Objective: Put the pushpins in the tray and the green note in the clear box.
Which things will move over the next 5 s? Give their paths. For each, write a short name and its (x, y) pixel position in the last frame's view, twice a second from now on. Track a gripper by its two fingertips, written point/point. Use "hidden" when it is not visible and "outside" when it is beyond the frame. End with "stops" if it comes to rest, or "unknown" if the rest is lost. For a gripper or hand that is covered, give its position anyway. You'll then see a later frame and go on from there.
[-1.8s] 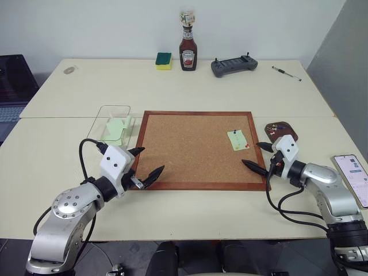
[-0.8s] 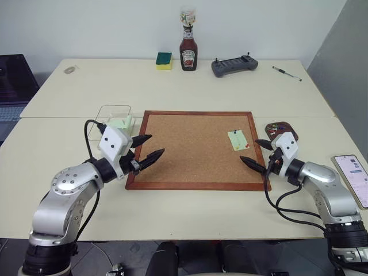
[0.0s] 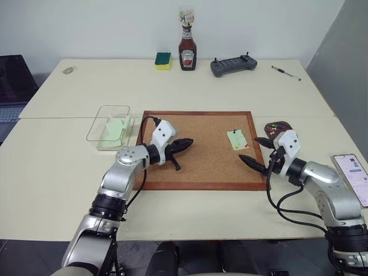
black pushpin: (235, 132) (235, 132) (235, 132) (235, 132) (235, 132) (235, 126) (262, 123) (280, 127) (279, 129) (276, 129) hidden
left gripper: (193, 139)/(194, 141) (196, 144)/(197, 146) (195, 144)/(196, 146) (196, 146)/(197, 147) (196, 147)/(197, 148) (197, 148)/(198, 150) stops
right gripper: (254, 139)/(239, 155) (247, 118)/(229, 131) (246, 122)/(229, 133) (238, 125)/(231, 132) (233, 128)/(232, 131) (234, 123)/(233, 126) (262, 121)/(261, 123) (280, 125)/(279, 127) (282, 125)/(275, 130) (279, 124)/(266, 131) (265, 133)/(256, 139)

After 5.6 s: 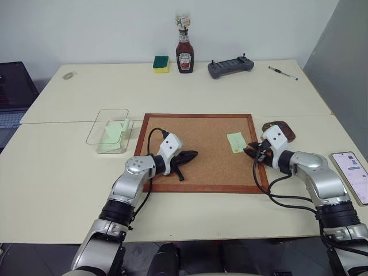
green paper note: (237, 141) (236, 142) (236, 142) (236, 142) (236, 142) (236, 142) (236, 142) (236, 142) (236, 142) (236, 136) (234, 132)
red pushpin: (246, 147) (245, 144) (246, 136) (274, 131) (278, 130) (277, 130) (277, 130) (277, 130) (277, 130) hidden hidden
yellow pushpin: (236, 150) (236, 150) (236, 150) (236, 150) (236, 150) (236, 150) (236, 150) (236, 150) (235, 150) (235, 140) (233, 136)
left gripper: (197, 151)/(198, 153) (197, 152)/(198, 153) (197, 152)/(197, 154) (197, 152)/(197, 154) (197, 152)/(197, 154) (197, 152)/(197, 154) (197, 152)/(198, 154) (197, 152)/(198, 154) (197, 152)/(198, 154) (195, 148)/(198, 153) (190, 139)/(202, 150)
right gripper: (248, 144)/(243, 150) (245, 143)/(243, 145) (245, 135)/(244, 137) (275, 129)/(273, 131) (281, 126)/(277, 129) (279, 126)/(269, 134) (250, 138)/(239, 149) (239, 145)/(232, 152) (236, 147)/(233, 151) (235, 139)/(232, 142) (233, 134)/(231, 137)

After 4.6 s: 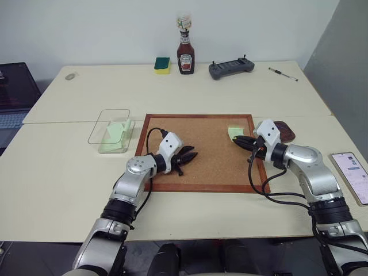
green paper note: (236, 134) (233, 131) (226, 122) (223, 127) (219, 133) (212, 136) (210, 133) (209, 131) (208, 129) (207, 128) (210, 125)
yellow pushpin: (235, 138) (233, 135) (225, 129) (221, 128) (217, 127) (214, 125) (214, 121) (213, 119) (211, 117) (210, 115) (213, 109)
left gripper: (194, 147)/(198, 153) (189, 137)/(203, 150) (198, 120)/(215, 122) (194, 119)/(206, 121) (190, 119)/(197, 120) (190, 122)/(193, 124) (196, 124)/(205, 131) (199, 123)/(212, 131) (199, 125)/(214, 131) (208, 127)/(211, 128) (208, 127)/(211, 127)
right gripper: (235, 136)/(232, 140) (233, 133)/(231, 137) (224, 127)/(223, 131) (220, 125)/(219, 129) (216, 124)/(215, 128) (213, 122)/(212, 126) (213, 119)/(211, 122) (212, 117)/(210, 120) (211, 115)/(209, 118) (210, 112)/(207, 116) (213, 107)/(210, 110)

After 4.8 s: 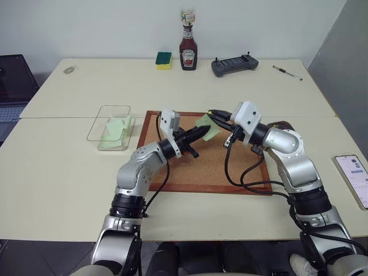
green paper note: (208, 127) (212, 122) (213, 121) (211, 125) (211, 125) (209, 122) (208, 120) (175, 117) (134, 116) (92, 114) (106, 125)
yellow pushpin: (210, 113) (218, 104) (222, 99) (258, 105) (284, 118) (282, 123) (281, 128) stops
left gripper: (208, 125)/(211, 126) (208, 129)/(211, 130) (207, 127)/(209, 128) (204, 128)/(207, 129) (203, 127)/(206, 128) (202, 125)/(204, 126) (200, 123)/(203, 124) (171, 118)/(174, 119) (131, 118)/(135, 117) (92, 118)/(97, 116) (99, 124)/(115, 123)
right gripper: (209, 110)/(207, 114) (217, 102)/(215, 105) (221, 98)/(218, 101) (258, 104)/(255, 107) (284, 116)/(279, 118) (283, 118)/(274, 124) (282, 121)/(268, 130) (255, 119)/(239, 134) (222, 119)/(209, 138) (189, 119)/(179, 141) (189, 119)/(179, 141)

